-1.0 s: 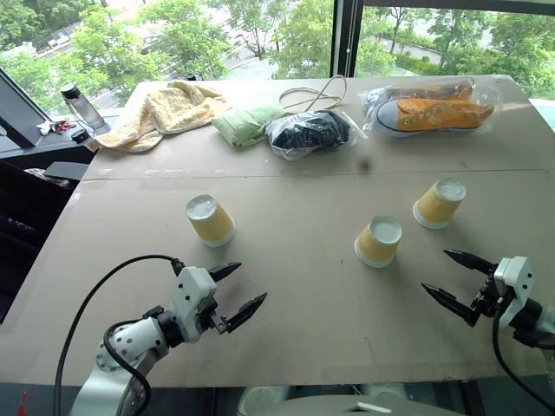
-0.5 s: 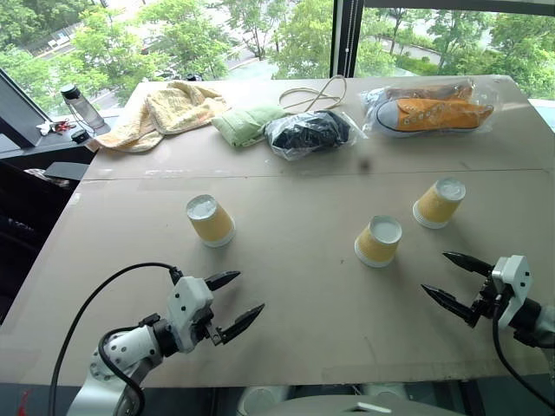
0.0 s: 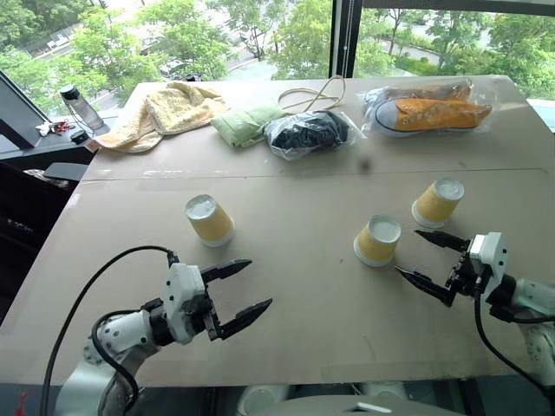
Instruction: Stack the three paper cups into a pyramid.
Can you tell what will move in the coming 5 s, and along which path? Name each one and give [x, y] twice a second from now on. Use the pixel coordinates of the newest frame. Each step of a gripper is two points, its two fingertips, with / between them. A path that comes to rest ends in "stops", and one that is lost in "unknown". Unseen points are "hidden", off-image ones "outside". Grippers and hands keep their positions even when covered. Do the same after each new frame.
yellow paper cup: [376, 241] [376, 241] [376, 241] [336, 217] [312, 215] stops
yellow paper cup: [438, 204] [436, 203] [436, 203] [431, 201] [428, 200] [428, 200] [428, 200] [428, 200] [398, 202] [364, 208] [350, 214]
yellow paper cup: [211, 221] [208, 222] [208, 222] [202, 224] stops
left gripper: [252, 261]/[272, 299] [267, 240]/[281, 290] [269, 238]/[282, 289] [253, 234]/[271, 277] [231, 230]/[257, 263] [254, 217]/[279, 253] [278, 205]/[301, 243] [297, 196]/[320, 236] [282, 210]/[306, 246] [268, 223]/[293, 255] [264, 222]/[291, 254]
right gripper: [415, 231]/[395, 266] [385, 211]/[365, 246] [382, 217]/[368, 241] [342, 193]/[325, 215] [316, 190]/[299, 211] [364, 185]/[340, 204] [412, 181]/[381, 197] [452, 176]/[415, 189] [416, 178]/[387, 193] [376, 185]/[355, 201] [360, 190]/[339, 207]

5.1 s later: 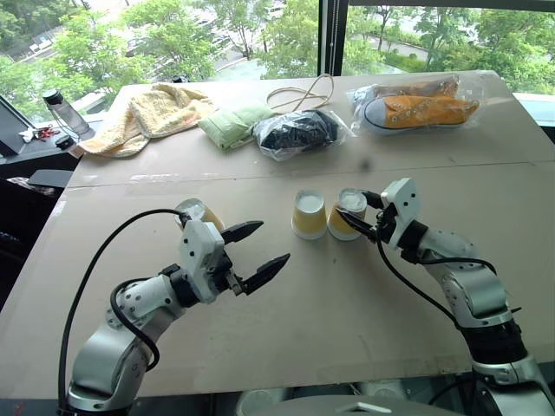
yellow paper cup: [200, 225] [200, 225] [200, 225] [206, 222] [206, 222] [210, 221] [276, 159] [327, 184] [341, 177] [342, 180] [336, 179]
left gripper: [264, 222]/[290, 254] [266, 219]/[292, 253] [254, 224]/[286, 252] [164, 201]/[212, 206] [182, 197]/[225, 201] [191, 195]/[219, 200] [263, 123]/[287, 136] [330, 146]/[344, 167] [344, 139]/[359, 163] [332, 140]/[351, 172] [268, 195]/[286, 224]
right gripper: [356, 191]/[336, 208] [353, 190]/[328, 217] [378, 174]/[350, 203] [370, 192]/[359, 237] [369, 193]/[358, 240] [367, 198]/[358, 248] [397, 185]/[382, 228] [413, 189]/[395, 228] [417, 191]/[396, 229] [419, 193]/[397, 231] [421, 218]/[399, 250]

